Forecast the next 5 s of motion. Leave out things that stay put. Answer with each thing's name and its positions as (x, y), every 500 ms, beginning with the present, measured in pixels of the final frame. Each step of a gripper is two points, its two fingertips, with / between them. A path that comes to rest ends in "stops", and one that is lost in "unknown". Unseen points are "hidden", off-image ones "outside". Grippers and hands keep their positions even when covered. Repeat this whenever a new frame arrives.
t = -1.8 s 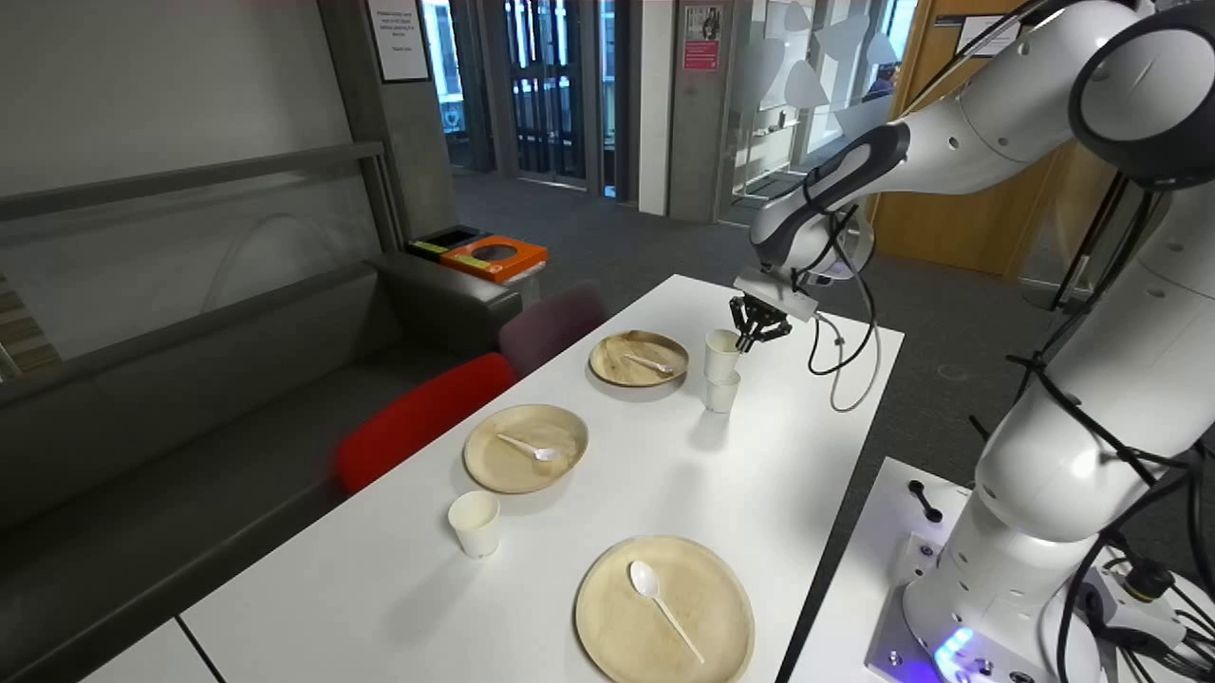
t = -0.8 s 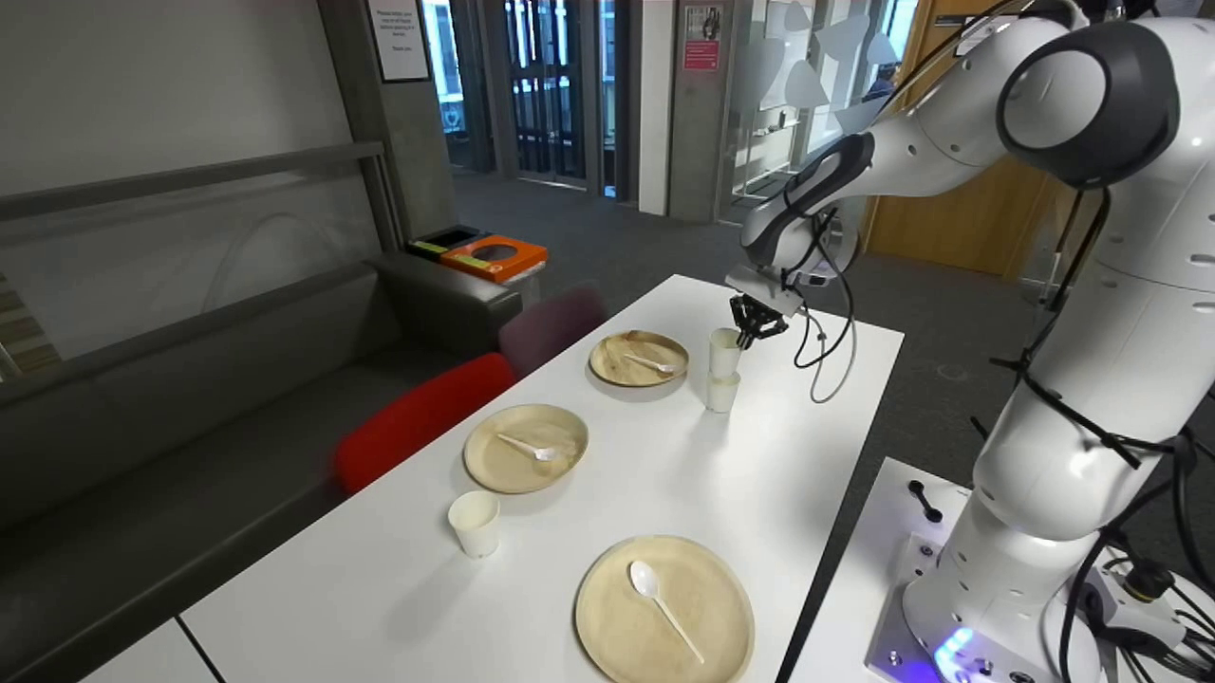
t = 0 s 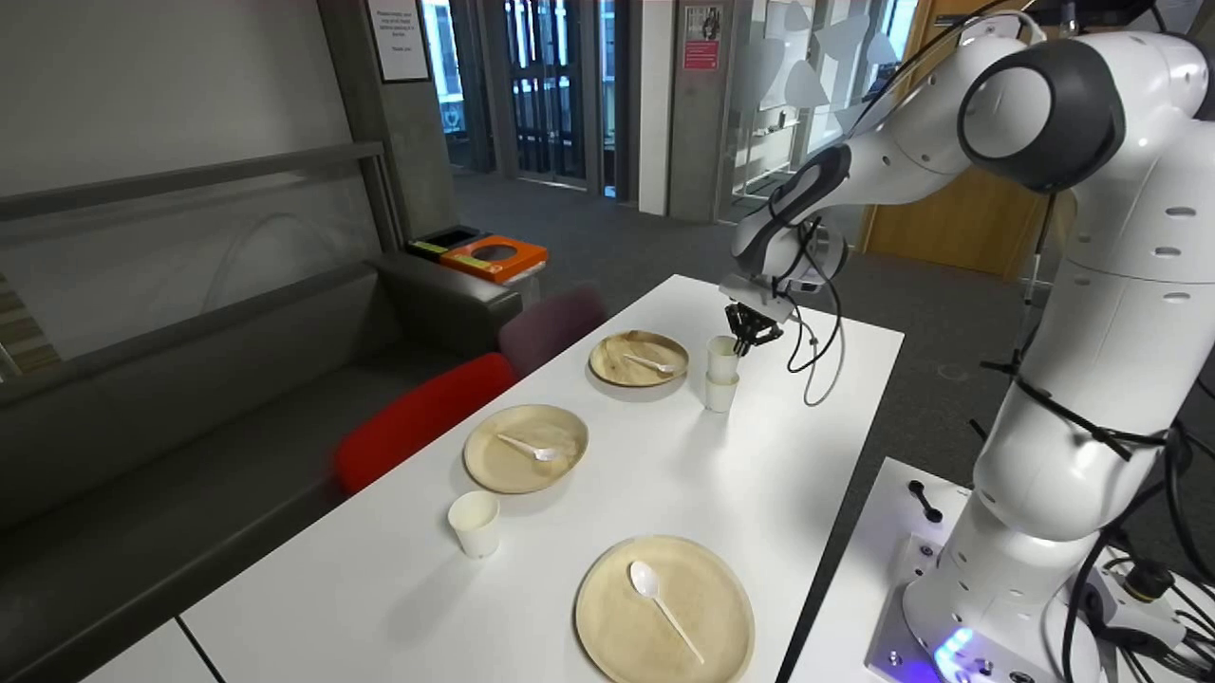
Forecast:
white paper cup: (723, 360) (722, 375) (721, 384) stops
gripper: (740, 355)/(738, 354) (738, 361)/(736, 360) (746, 370)/(728, 361) (754, 375)/(715, 360) (720, 389)/(674, 385) (675, 398)/(628, 413) (665, 401)/(619, 421) (665, 400)/(618, 419) (614, 372)/(567, 386) (570, 396)/(526, 420) (543, 421)/(503, 455)

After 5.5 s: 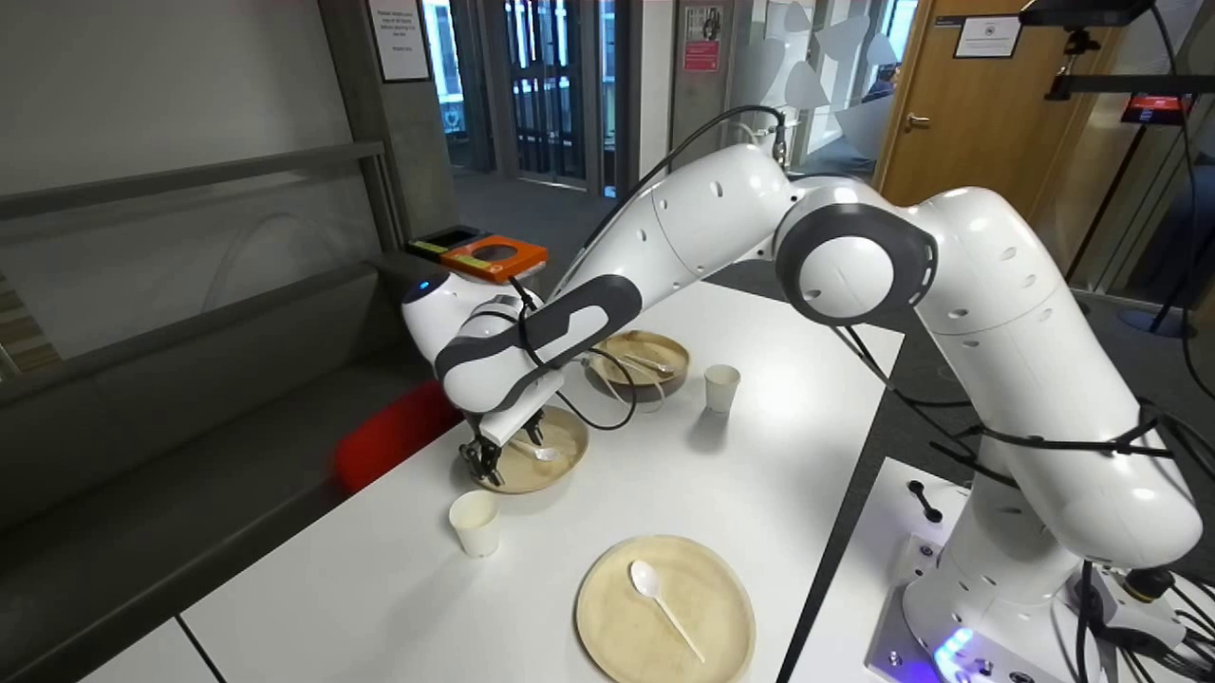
white paper cup: (475, 524) (475, 524) (475, 524) (485, 521) (489, 508) (496, 461) (542, 380) (610, 349) (667, 360) (706, 377) (715, 358)
gripper: (537, 442)/(503, 480) (522, 455)/(488, 493) (521, 465)/(488, 502) (518, 483)/(502, 502) (506, 485)/(504, 486) (503, 437)/(502, 438) (562, 357)/(560, 357) (638, 322)/(636, 322) (686, 347)/(684, 347) (726, 368)/(724, 368) (732, 349)/(730, 349)

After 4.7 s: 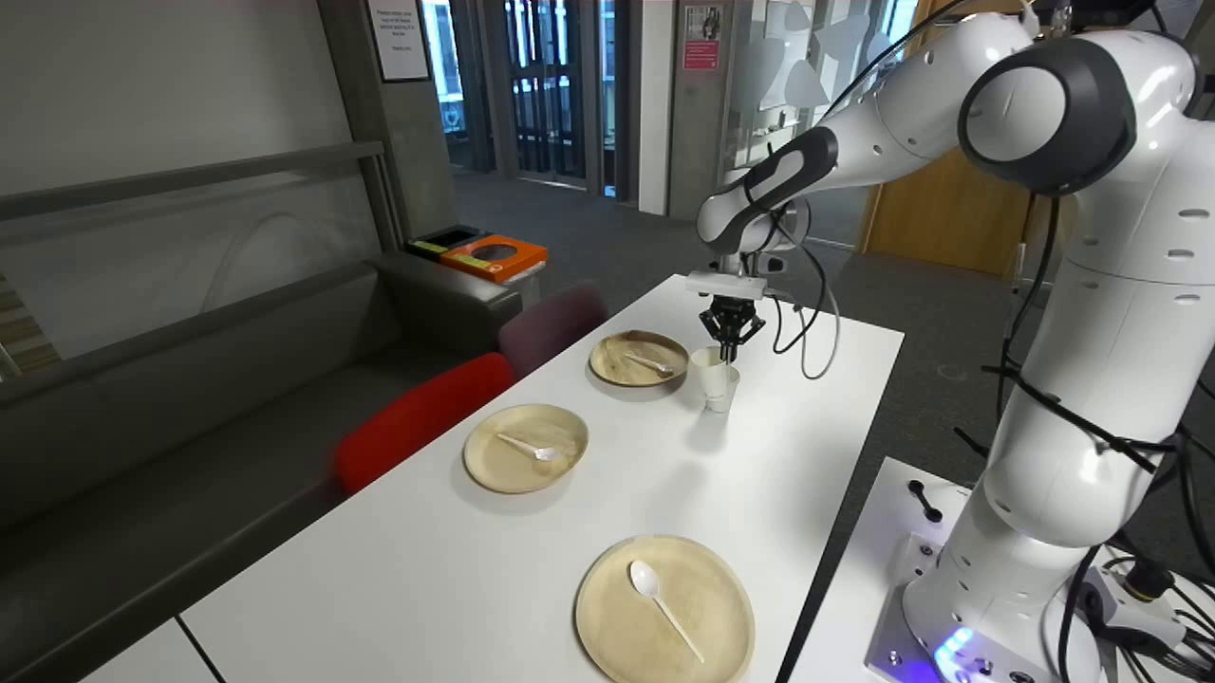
white paper cup: (721, 385) (721, 385) (721, 385) (720, 384) (725, 389) (742, 400) stops
white paper cup: (721, 389) (721, 389) (721, 389) (721, 388) (727, 391) (744, 400) stops
white paper cup: (712, 372) (716, 352) (718, 345) (709, 351) (702, 362) (702, 362) (702, 360) (682, 377) (661, 393) (647, 405) (646, 407)
gripper: (729, 362)/(727, 362) (732, 346)/(731, 345) (731, 338)/(730, 337) (725, 345)/(724, 345) (717, 354)/(716, 354) (717, 354)/(716, 354) (716, 351)/(715, 350) (686, 361)/(685, 361) (666, 383)/(664, 382) (665, 396)/(664, 395) (668, 398)/(655, 395)

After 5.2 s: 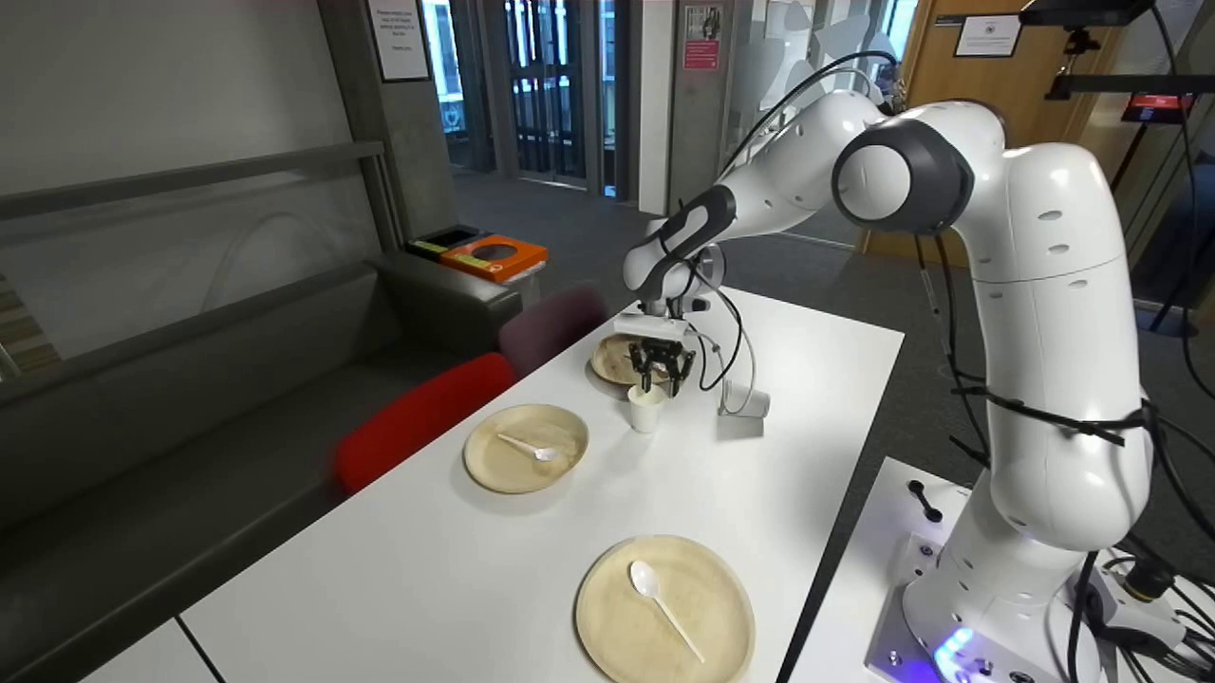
gripper: (672, 396)/(650, 391) (710, 349)/(670, 345) (757, 351)/(715, 363) (762, 368)/(724, 386) (759, 368)/(722, 386) (758, 353)/(723, 367) (751, 368)/(719, 382) (750, 374)/(720, 390) (764, 373)/(736, 391) (762, 380)/(749, 388) (756, 378)/(755, 379)

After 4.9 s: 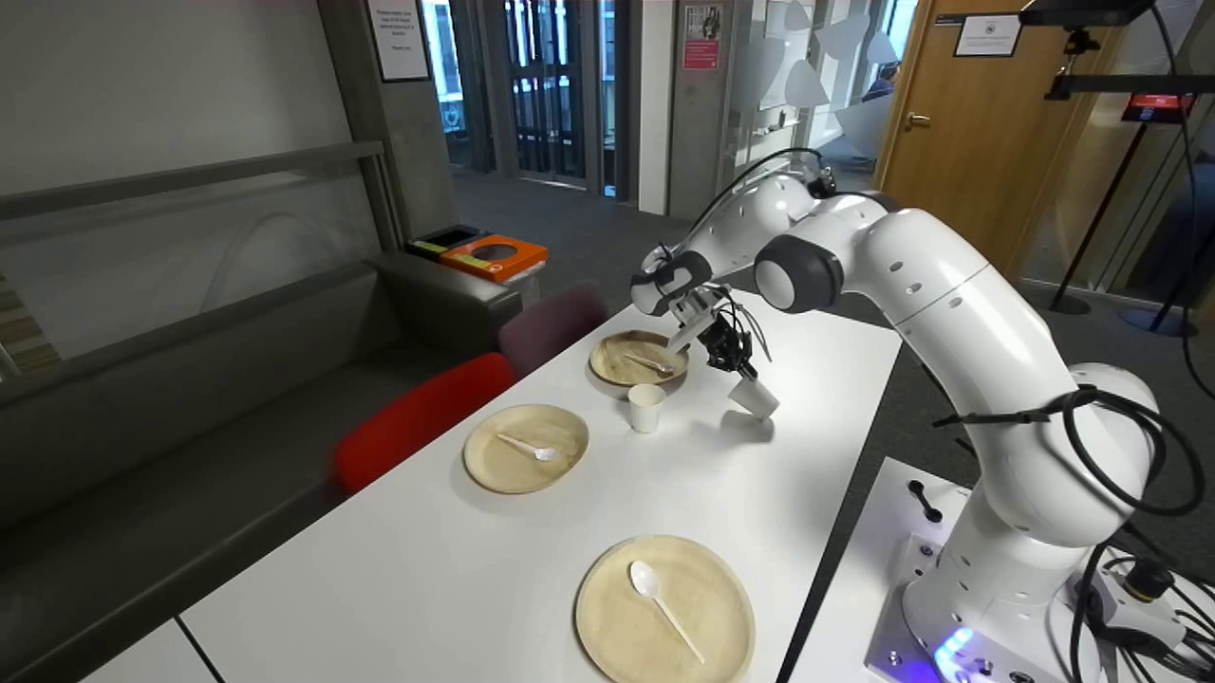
white paper cup: (752, 395) (730, 385) (704, 375) (695, 374) (699, 379) (703, 382) (705, 385) (709, 388) stops
white paper cup: (754, 397) (732, 388) (706, 378) (695, 376) (699, 381) (703, 384) (705, 387) (709, 390) stops
gripper: (756, 379)/(755, 380) (743, 373)/(742, 373) (713, 362)/(712, 362) (709, 366)/(708, 365) (716, 374)/(715, 373) (722, 379)/(720, 378) (723, 382)/(721, 381) (726, 385)/(725, 385) (734, 390)/(730, 389) (744, 392)/(721, 381) (739, 369)/(703, 351)

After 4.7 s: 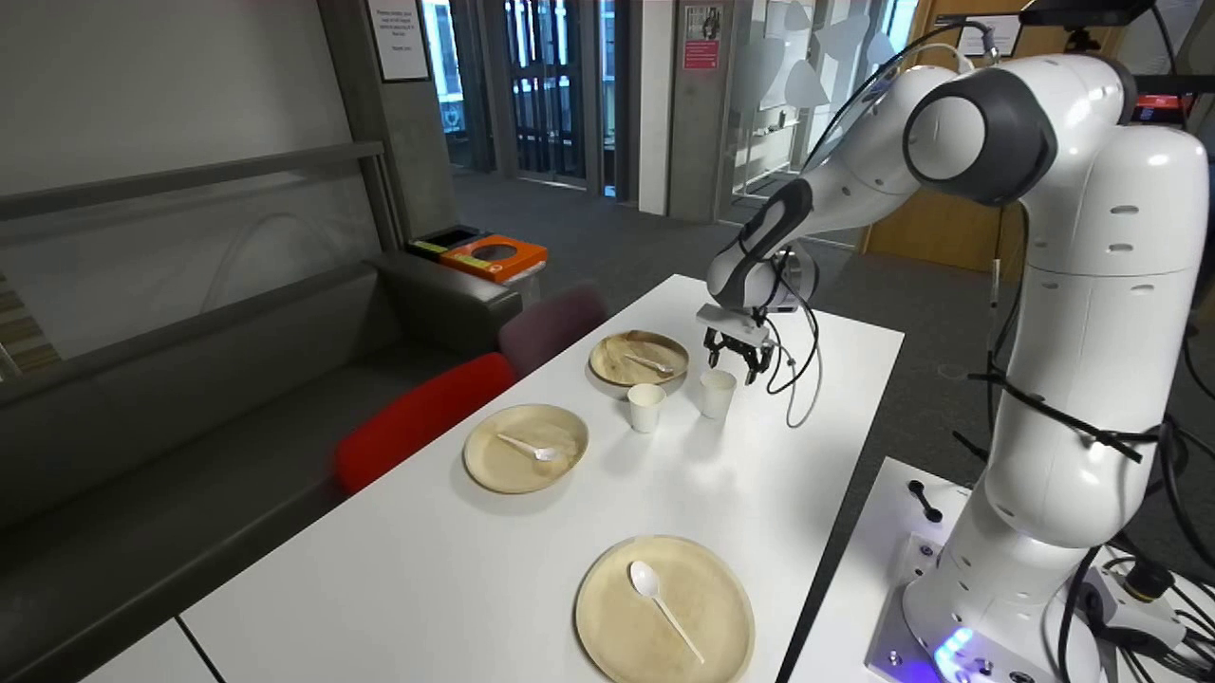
white paper cup: (645, 408) (645, 408) (645, 408) (645, 408) (645, 408) (647, 403) (658, 384) (682, 363) (700, 355) (709, 357) (718, 360)
gripper: (747, 382)/(715, 367) (726, 370)/(688, 354) (701, 380)/(661, 367) (692, 392)/(654, 381) (683, 403)/(653, 395) (670, 402)/(662, 400) (669, 380)/(668, 380) (702, 357)/(701, 356) (720, 348)/(719, 348) (725, 352)/(724, 352) (735, 354)/(734, 354)

